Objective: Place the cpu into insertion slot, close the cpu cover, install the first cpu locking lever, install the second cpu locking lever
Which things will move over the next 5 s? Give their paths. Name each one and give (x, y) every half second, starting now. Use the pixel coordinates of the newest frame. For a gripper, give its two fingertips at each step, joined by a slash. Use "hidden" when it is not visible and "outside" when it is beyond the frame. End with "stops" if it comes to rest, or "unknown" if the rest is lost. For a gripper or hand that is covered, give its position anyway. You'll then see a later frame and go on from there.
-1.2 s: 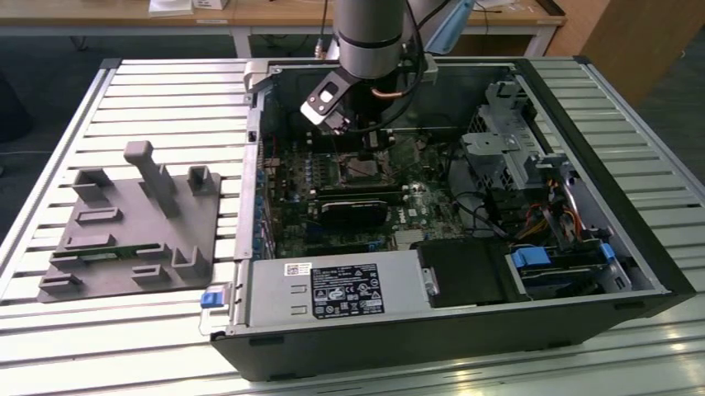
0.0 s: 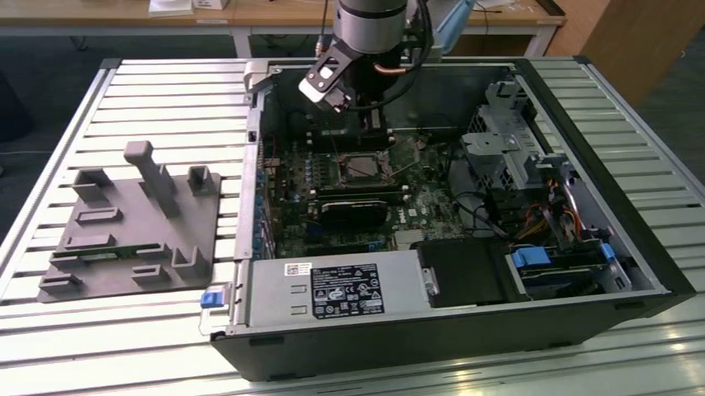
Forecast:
gripper: (366, 148)/(366, 148) (367, 142)/(367, 141) (368, 147)/(368, 147) (373, 149)/(373, 148) (383, 148)/(383, 148) (389, 148)/(389, 147) (391, 148)/(391, 147) (398, 148)/(398, 147) (404, 147)/(404, 146) (408, 147)/(407, 146) (413, 146)/(413, 146)

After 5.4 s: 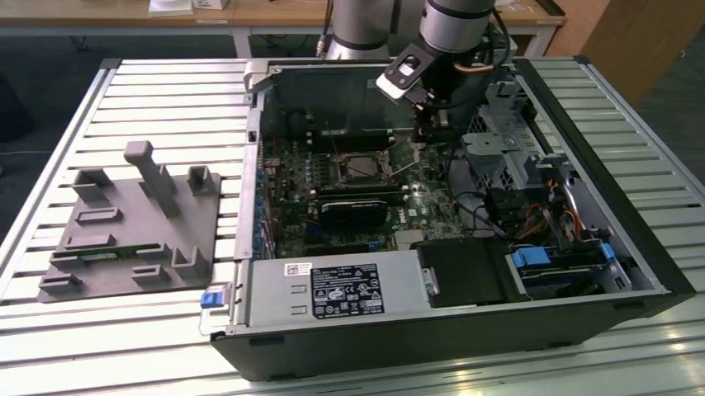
gripper: (417, 146)/(417, 145) (421, 147)/(420, 146) (424, 147)/(424, 147) (426, 148)/(425, 147) (426, 150)/(426, 149) (426, 152)/(425, 151) (423, 152)/(423, 151) (419, 151)/(418, 151) (413, 150)/(413, 150) (407, 151)/(407, 150) (404, 151)/(404, 150)

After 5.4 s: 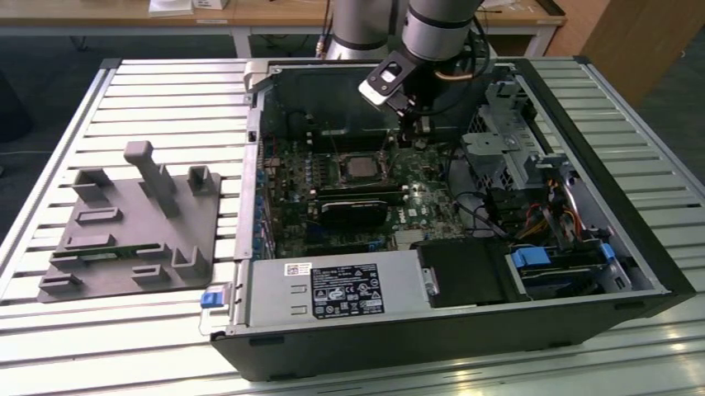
metal CPU locking lever: (391, 163) (390, 162) (387, 161) (385, 161) (384, 161) (379, 161) (376, 163) (374, 164) (372, 166) (370, 168) (368, 170)
gripper: (401, 151)/(401, 151) (398, 151)/(398, 151) (392, 152)/(392, 151) (389, 153)/(389, 152) (386, 155)/(386, 155) (377, 157)/(377, 156) (372, 159)/(372, 159) (370, 163)/(370, 162) (363, 164)/(363, 164) (358, 166)/(358, 165) (354, 167)/(354, 167)

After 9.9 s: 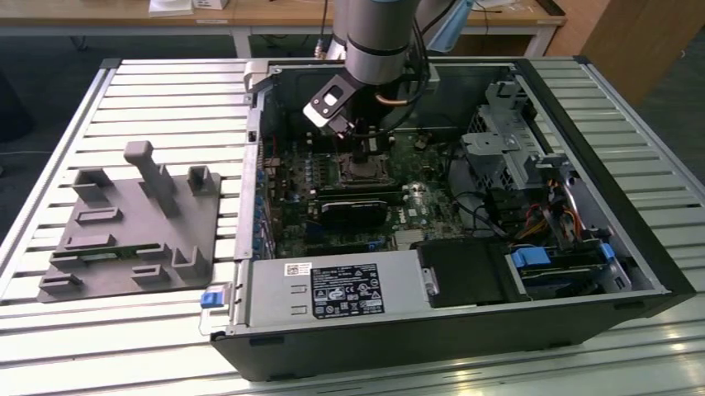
gripper: (359, 166)/(359, 165) (360, 162)/(360, 162) (360, 156)/(360, 156) (361, 149)/(361, 149) (362, 143)/(362, 142) stops

